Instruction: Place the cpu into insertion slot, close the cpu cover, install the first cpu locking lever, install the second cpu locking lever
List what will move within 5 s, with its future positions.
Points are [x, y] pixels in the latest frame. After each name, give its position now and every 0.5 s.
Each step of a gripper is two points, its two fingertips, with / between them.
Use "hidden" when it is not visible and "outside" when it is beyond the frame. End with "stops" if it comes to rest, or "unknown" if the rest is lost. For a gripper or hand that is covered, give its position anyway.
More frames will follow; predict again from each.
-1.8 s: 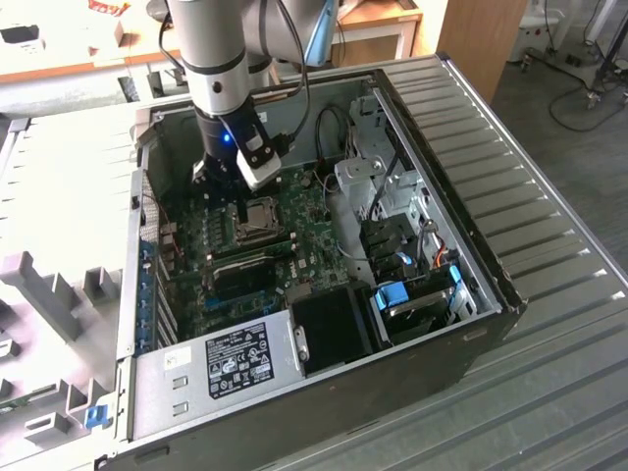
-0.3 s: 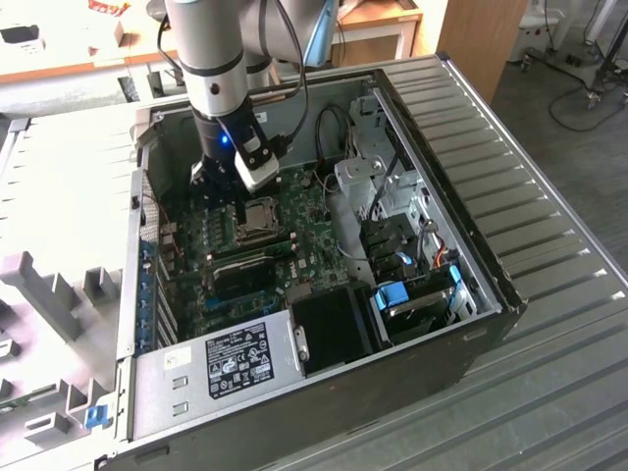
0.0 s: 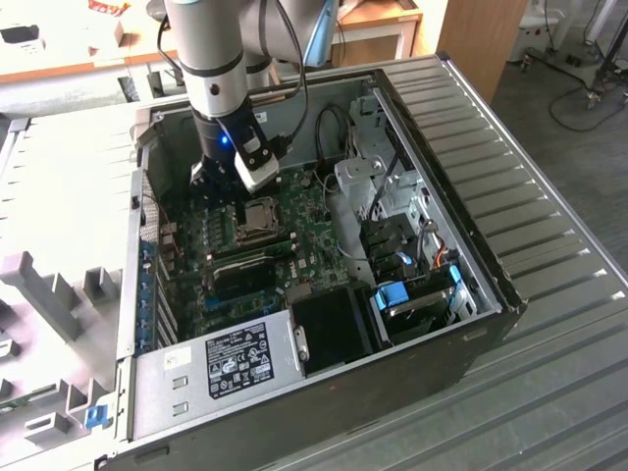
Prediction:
black robot gripper: [239, 225]/[244, 224] [240, 225]/[244, 224] [240, 225]/[245, 224] [240, 227]/[245, 226] [240, 228]/[245, 227] [240, 230]/[245, 229] [240, 231]/[245, 230] [240, 233]/[245, 232] [239, 235]/[244, 234] stops

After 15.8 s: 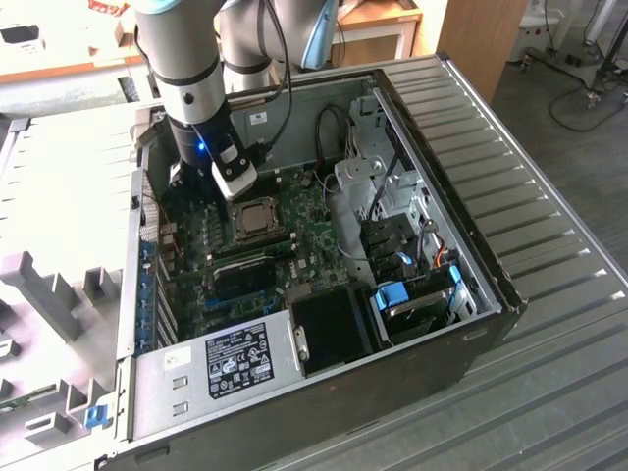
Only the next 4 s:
black robot gripper: [222, 222]/[227, 221] [224, 221]/[228, 220] [230, 220]/[235, 219] [239, 218]/[244, 217] [246, 213]/[251, 212] [249, 209]/[254, 208] stops

